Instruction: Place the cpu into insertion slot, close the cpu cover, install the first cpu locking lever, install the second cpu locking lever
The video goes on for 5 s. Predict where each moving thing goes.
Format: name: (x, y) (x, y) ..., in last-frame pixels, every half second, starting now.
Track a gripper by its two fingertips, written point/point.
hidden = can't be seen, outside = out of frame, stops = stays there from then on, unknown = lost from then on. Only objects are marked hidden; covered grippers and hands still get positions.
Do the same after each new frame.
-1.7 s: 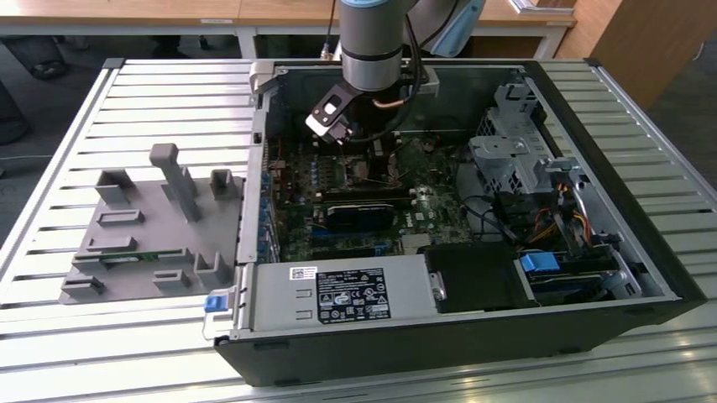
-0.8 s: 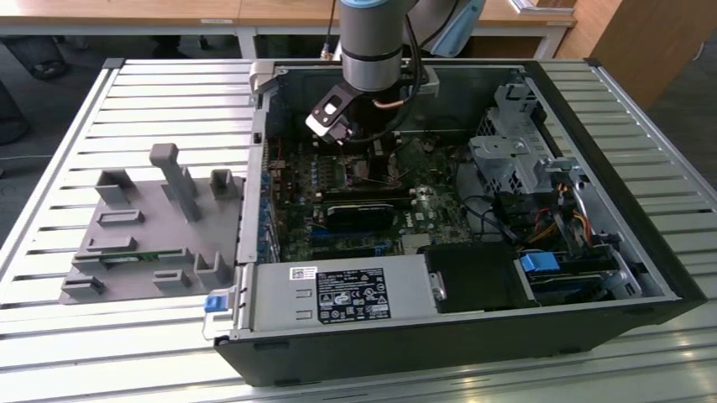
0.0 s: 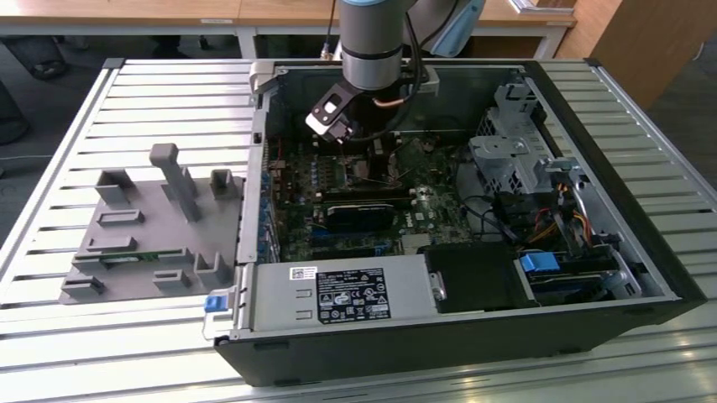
gripper: (379, 197)/(373, 175) (379, 195)/(373, 173) (379, 191)/(375, 175) (379, 186)/(377, 179) (378, 183)/(377, 180) (378, 182)/(378, 179) (378, 181)/(377, 178) (377, 178)/(377, 177) (377, 176)/(377, 175) (377, 172)/(377, 172) (378, 166)/(378, 166)

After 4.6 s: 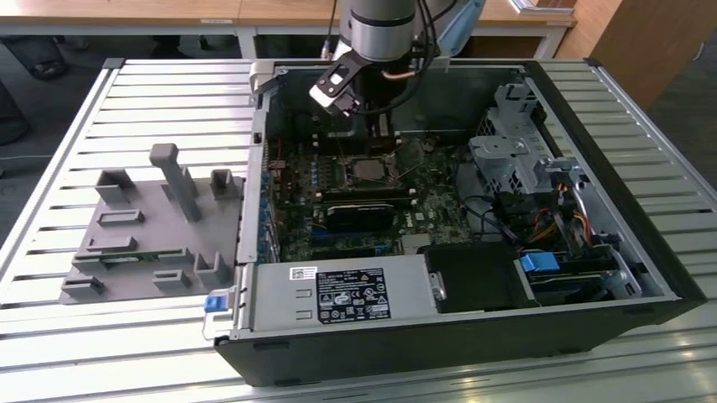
gripper: (378, 171)/(377, 171) (378, 164)/(378, 164) (378, 160)/(378, 160) (379, 163)/(379, 162) (380, 167)/(380, 167) (385, 167)/(385, 166) (394, 166)/(393, 165) (399, 164)/(399, 164) (407, 163)/(407, 163) (413, 162)/(413, 162) (419, 161)/(419, 161)

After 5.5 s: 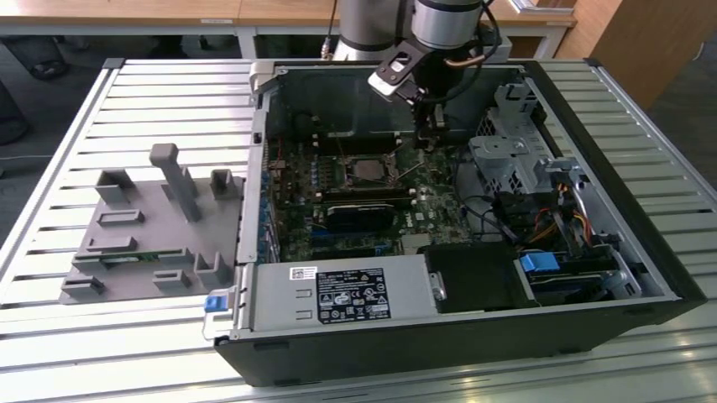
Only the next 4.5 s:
gripper: (422, 161)/(422, 161) (426, 160)/(426, 160) (431, 159)/(431, 159) (435, 158)/(435, 158) (438, 158)/(438, 157) (438, 158)/(438, 158) (438, 160)/(438, 160) (437, 162)/(437, 162) (435, 163)/(435, 163) (429, 164)/(429, 164)

